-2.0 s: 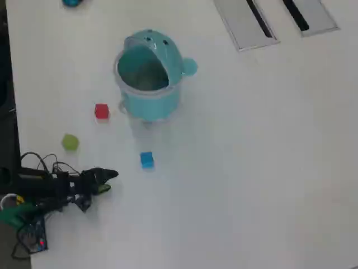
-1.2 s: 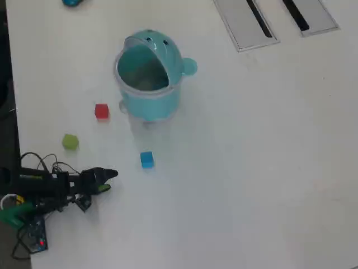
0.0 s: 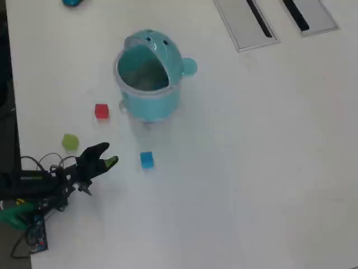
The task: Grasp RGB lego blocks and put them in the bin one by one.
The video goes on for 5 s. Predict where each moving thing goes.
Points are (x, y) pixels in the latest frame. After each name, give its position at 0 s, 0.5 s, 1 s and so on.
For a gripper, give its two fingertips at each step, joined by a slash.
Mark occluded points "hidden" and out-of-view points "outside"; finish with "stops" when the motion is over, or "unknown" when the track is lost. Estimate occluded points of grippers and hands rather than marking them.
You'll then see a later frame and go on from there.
red block: (102, 111) (102, 111) (102, 111) (102, 111) (102, 111) (102, 111) (102, 111) (102, 111) (102, 111) (102, 110) (99, 102)
gripper: (111, 145)/(115, 155) (99, 131)/(108, 142) (88, 125)/(99, 134) (77, 115)/(90, 122) (82, 117)/(94, 122) (80, 116)/(92, 121) (77, 108)/(89, 110) (86, 106)/(98, 107) (97, 108)/(107, 109) (99, 111)/(108, 112) (95, 99)/(103, 99)

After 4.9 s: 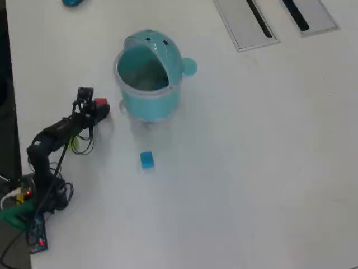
red block: (101, 105) (93, 91) (94, 72) (116, 60) (123, 57) hidden hidden hidden hidden hidden hidden
gripper: (98, 103)/(105, 103) (90, 88)/(98, 89) (92, 69)/(100, 70) (117, 55)/(124, 56) (123, 56)/(130, 57) (123, 55)/(132, 58) (100, 71)/(111, 73) (90, 98)/(100, 101) (82, 117)/(93, 119) (79, 129)/(90, 131) (72, 137)/(84, 139)

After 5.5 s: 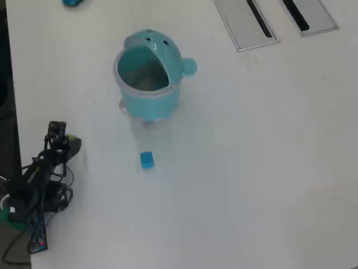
green block: (70, 142) (70, 142) (70, 142) (70, 140) (72, 128) (74, 117) (78, 94) (92, 71) (103, 60) hidden hidden
gripper: (63, 138)/(76, 138) (62, 140)/(75, 140) (62, 144)/(74, 144) (62, 141)/(73, 141) (67, 137)/(76, 137) (71, 115)/(80, 116) (74, 85)/(83, 87) (86, 62)/(95, 64) (106, 53)/(115, 56) (128, 53)/(139, 58) (131, 69)/(141, 76)

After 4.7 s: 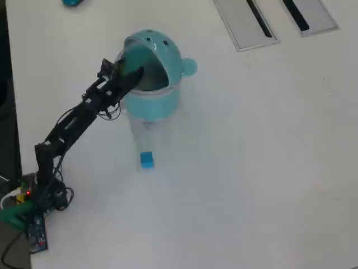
gripper: (130, 59)/(141, 65) (127, 77)/(138, 85) (135, 104)/(143, 115) (135, 132)/(142, 143) (140, 144)/(146, 156) (142, 147)/(147, 159) (145, 153)/(149, 165) (152, 153)/(156, 162) (153, 136)/(157, 145) (152, 149)/(157, 160) (157, 152)/(160, 159)

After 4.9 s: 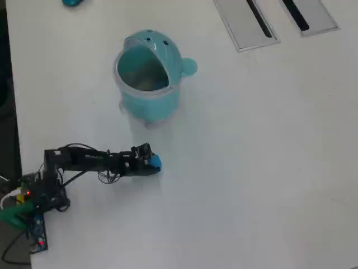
blue block: (154, 163) (149, 143) (138, 117) (126, 89) (124, 72) (129, 63) (132, 68) (141, 89) stops
gripper: (158, 156)/(160, 163) (154, 134)/(157, 141) (142, 114)/(147, 122) (118, 72)/(126, 79) (120, 62)/(128, 68) (128, 53)/(136, 59) (126, 51)/(136, 57) (123, 53)/(134, 59) (118, 60)/(129, 68) (119, 71)/(129, 82) (117, 86)/(126, 97)

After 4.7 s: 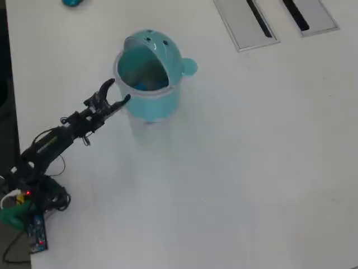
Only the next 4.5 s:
gripper: (118, 80)/(127, 91) (115, 88)/(124, 100) (116, 101)/(122, 113) (116, 113)/(121, 125) (124, 128)/(126, 139) (125, 140)/(125, 150) (121, 150)/(121, 159) (118, 157)/(117, 165) (120, 163)/(117, 170) (118, 177)/(111, 183)

